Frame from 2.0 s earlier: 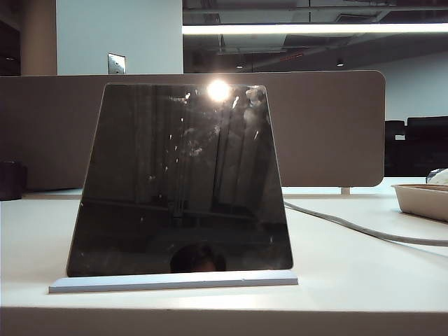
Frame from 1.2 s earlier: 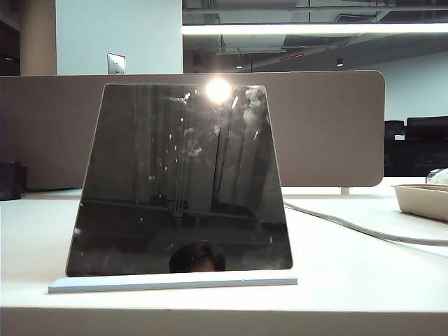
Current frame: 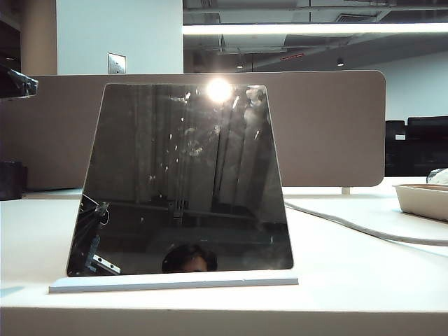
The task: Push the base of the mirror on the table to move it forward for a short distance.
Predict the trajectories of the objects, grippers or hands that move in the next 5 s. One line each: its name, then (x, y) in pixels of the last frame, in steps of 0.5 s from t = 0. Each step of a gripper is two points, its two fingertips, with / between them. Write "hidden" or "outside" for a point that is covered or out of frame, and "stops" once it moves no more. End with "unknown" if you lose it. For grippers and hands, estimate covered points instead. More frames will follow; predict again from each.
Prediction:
rectangular mirror with white base: (181, 190) (181, 190) (181, 190) (181, 190) (181, 190) (181, 190) (181, 190) (180, 189) (181, 181) (185, 174) (182, 172)
robot's left gripper: (36, 86)/(36, 86) (36, 86)/(36, 86) (36, 86)/(36, 86) (36, 87)/(36, 87) (36, 87)/(36, 87) (36, 86)/(36, 86) (36, 87)/(36, 87) (36, 87)/(36, 87) (36, 87)/(36, 87) (35, 87)/(35, 87) (19, 93)/(19, 93)
robot's right gripper: outside outside outside (258, 43)/(258, 43) (206, 227)/(206, 227) (220, 266)/(220, 266) (226, 285)/(226, 285) (214, 285)/(214, 285) (164, 262)/(164, 262) (210, 242)/(210, 242) (192, 233)/(192, 233)

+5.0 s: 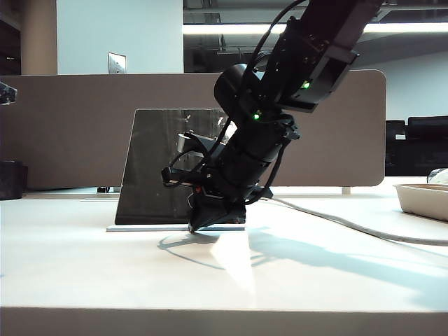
robot's left gripper: (17, 93)/(17, 93) (13, 95)/(13, 95) (13, 95)/(13, 95) (13, 95)/(13, 95) (13, 95)/(13, 94) outside outside stops
robot's right gripper: (191, 233)/(191, 233) (191, 226)/(191, 226) (199, 224)/(199, 224) (204, 206)/(204, 206) (194, 47)/(194, 47) outside outside outside outside outside outside

